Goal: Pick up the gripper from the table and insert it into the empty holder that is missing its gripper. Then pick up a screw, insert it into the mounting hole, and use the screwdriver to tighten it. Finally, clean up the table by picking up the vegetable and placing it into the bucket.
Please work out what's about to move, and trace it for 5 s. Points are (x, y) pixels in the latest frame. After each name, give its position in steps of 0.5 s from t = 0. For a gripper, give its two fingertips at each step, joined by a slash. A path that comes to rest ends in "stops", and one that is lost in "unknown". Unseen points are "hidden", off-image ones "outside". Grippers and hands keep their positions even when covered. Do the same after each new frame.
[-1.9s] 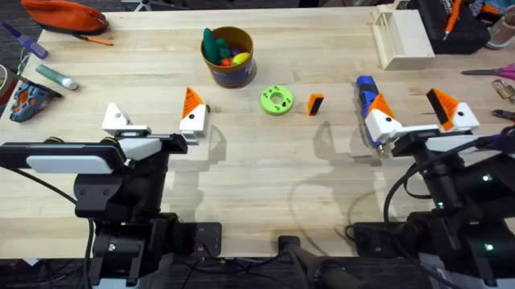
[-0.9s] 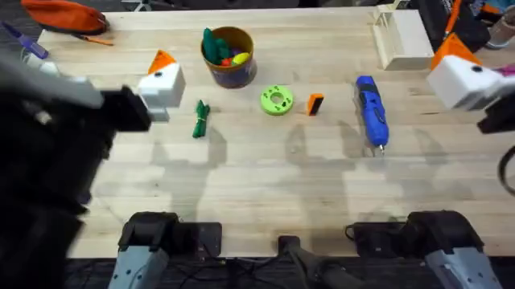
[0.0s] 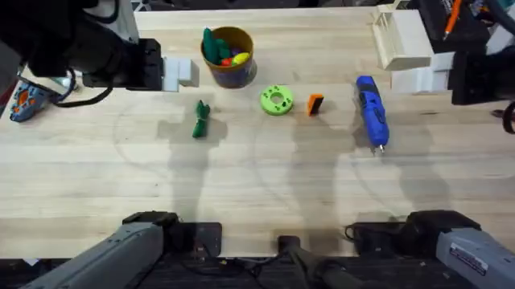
left gripper: (109, 72)/(197, 79) (128, 91)/(201, 105) (158, 107)/(216, 125) (165, 109)/(212, 126) (187, 111)/(194, 124) (182, 107)/(195, 120) (156, 89)/(202, 99) (131, 70)/(209, 78) (106, 47)/(206, 51) (81, 20)/(197, 22) (49, 8)/(175, 4)
right gripper: (394, 83)/(489, 82) (392, 92)/(486, 90) stops

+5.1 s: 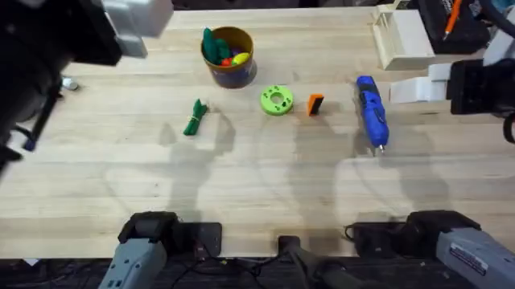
left gripper: (42, 8)/(169, 2) (87, 37)/(196, 43) (108, 63)/(212, 75) (109, 57)/(222, 82) (168, 77)/(251, 120) (193, 92)/(262, 141) (202, 100)/(265, 153) (211, 108)/(268, 164) (220, 116)/(271, 176) stops

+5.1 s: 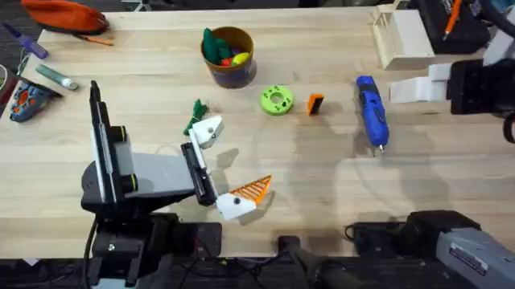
right gripper: (392, 94)/(486, 92) (392, 94)/(486, 92) (378, 96)/(470, 93) (341, 97)/(422, 94) (310, 99)/(377, 96) (300, 106)/(356, 102) (297, 106)/(342, 103) (296, 101)/(337, 99) (301, 103)/(330, 103) (305, 105)/(324, 106) (308, 106)/(321, 106)

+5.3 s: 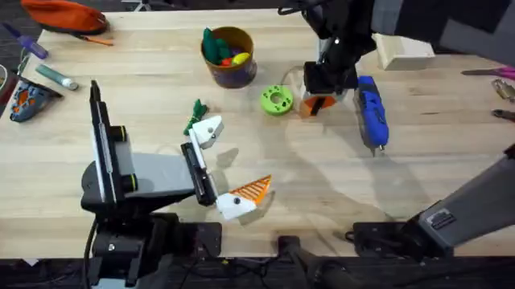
orange gripper finger with black pad: (315, 105) (315, 83) (314, 60) (297, 73) (281, 95) (272, 114) (263, 129) (257, 129) (250, 132) (244, 135) (239, 135)
right gripper: (311, 106)/(319, 107) (310, 83)/(317, 88) (309, 60)/(315, 70) (298, 73)/(302, 83) (288, 95)/(291, 104) (280, 113)/(283, 121) (270, 128)/(272, 135) (262, 127)/(266, 135) (257, 129)/(260, 137) (249, 132)/(253, 140) (244, 132)/(248, 140)

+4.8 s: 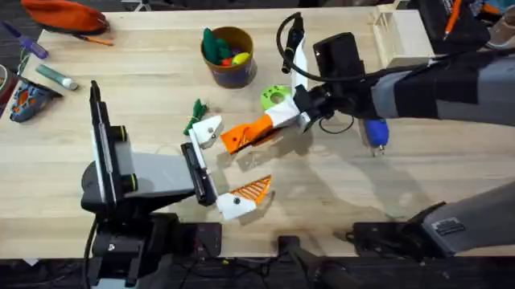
orange gripper finger with black pad: (241, 136) (237, 132) (236, 132) (236, 132) (235, 131) (233, 130) (232, 130) (231, 129) stops
right gripper: (245, 134)/(249, 142) (242, 129)/(246, 137) (241, 128)/(245, 136) (241, 128)/(245, 136) (240, 128)/(244, 136) (238, 127)/(242, 135) (236, 126)/(240, 134) (235, 126)/(239, 134) (234, 126)/(238, 135) stops

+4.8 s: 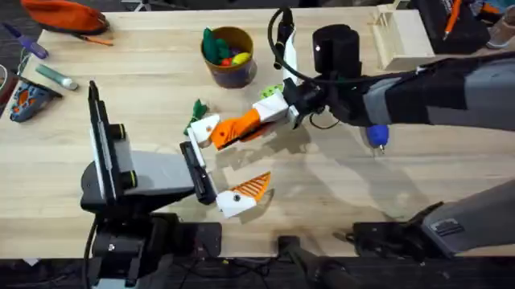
orange gripper finger with black pad: (229, 132) (229, 132) (224, 132) (220, 131) (216, 129) (215, 129) (215, 128) (215, 128) (215, 129) (216, 130) (218, 132)
right gripper: (233, 127)/(237, 138) (232, 127)/(237, 138) (227, 127)/(233, 139) (223, 125)/(229, 137) (220, 124)/(225, 135) (218, 124)/(223, 135) (217, 124)/(223, 135) (217, 123)/(223, 135) (217, 123)/(223, 135) (214, 122)/(223, 136) (212, 120)/(224, 137)

